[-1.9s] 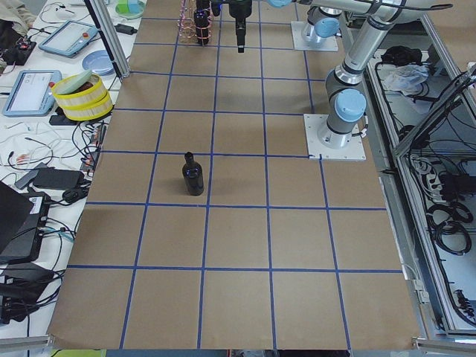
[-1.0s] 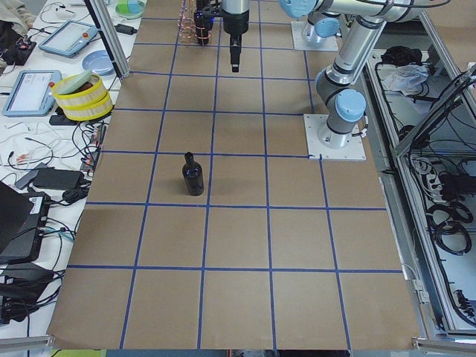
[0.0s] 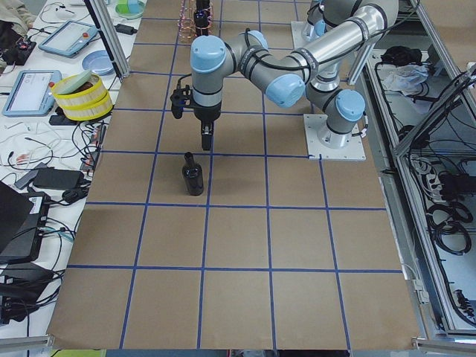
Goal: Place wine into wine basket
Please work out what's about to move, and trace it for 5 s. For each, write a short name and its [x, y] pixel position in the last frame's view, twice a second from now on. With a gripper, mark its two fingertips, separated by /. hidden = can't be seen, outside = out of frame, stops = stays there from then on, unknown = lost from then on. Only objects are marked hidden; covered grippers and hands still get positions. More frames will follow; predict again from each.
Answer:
dark wine bottle: [193, 176] [193, 176] [193, 176] [193, 176] [193, 176] [193, 176] [193, 176] [194, 172] [200, 150] [206, 128] [214, 104]
robot's left gripper: [208, 148]/[208, 127] [195, 165]/[197, 143] [190, 173]/[192, 152] [188, 173]/[190, 152] [190, 173]/[192, 154] [189, 168]/[190, 155] [189, 167]/[190, 158] [190, 167]/[192, 160] [191, 156]/[192, 149] [201, 120]/[202, 114] [215, 87]/[215, 80]

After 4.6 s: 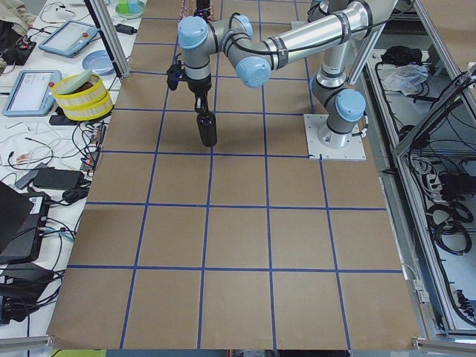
dark wine bottle: [207, 125] [215, 100] [223, 76] [228, 77] [234, 77] [238, 78] [242, 78] stops
robot's left gripper: [203, 116]/[204, 109] [216, 83]/[217, 77] [222, 63]/[223, 58] [228, 62]/[229, 57] [232, 64]/[232, 59] [238, 67]/[238, 63] [241, 67]/[241, 62] stops

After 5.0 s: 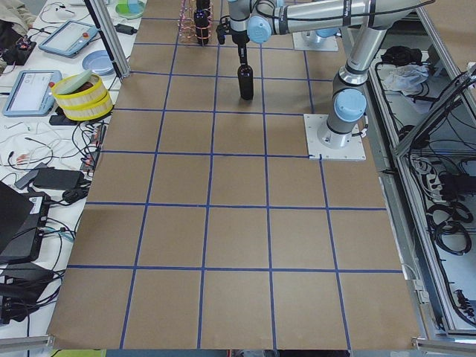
robot's left gripper: [244, 67]/[243, 62] [245, 68]/[245, 64] [246, 68]/[245, 64] [246, 70]/[245, 60] [244, 68]/[243, 55] [229, 60]/[228, 46] [219, 57]/[219, 40] [222, 61]/[220, 45] [227, 67]/[225, 51] [229, 70]/[226, 54] [232, 74]/[230, 59]
robot's right gripper: outside outside outside outside outside outside outside [235, 18]/[235, 8] [242, 40]/[242, 30] [248, 55]/[247, 43] [251, 63]/[251, 51]

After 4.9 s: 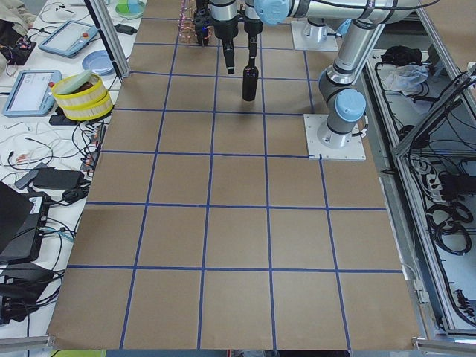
dark wine bottle: [250, 80] [250, 80] [249, 79] [248, 76] [244, 65] [238, 37] hidden hidden hidden hidden hidden
robot's left gripper: [231, 74]/[230, 58] [232, 75]/[231, 60] [232, 75]/[231, 60] [232, 75]/[231, 60] [232, 75]/[230, 60] [232, 75]/[230, 60] [232, 75]/[230, 60] [232, 75]/[231, 59] [232, 73]/[230, 58] [230, 61]/[229, 47] [233, 51]/[233, 37]
robot's right gripper: [251, 62]/[250, 49] [251, 66]/[252, 54] [251, 66]/[252, 57] [251, 64]/[251, 60] [245, 51]/[246, 47] [237, 13]/[238, 9] outside outside outside outside outside

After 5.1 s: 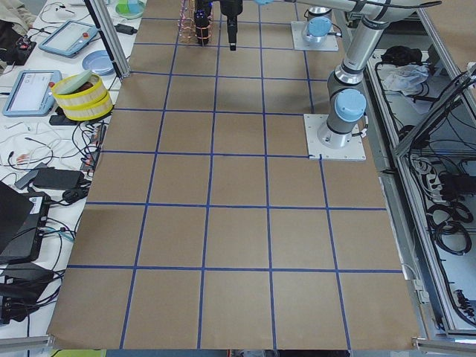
robot's left gripper: [233, 51]/[233, 37] [228, 50]/[228, 36] [222, 47]/[225, 33] [220, 48]/[224, 35] [218, 50]/[221, 35] [221, 51]/[223, 36] [221, 51]/[224, 36] stops

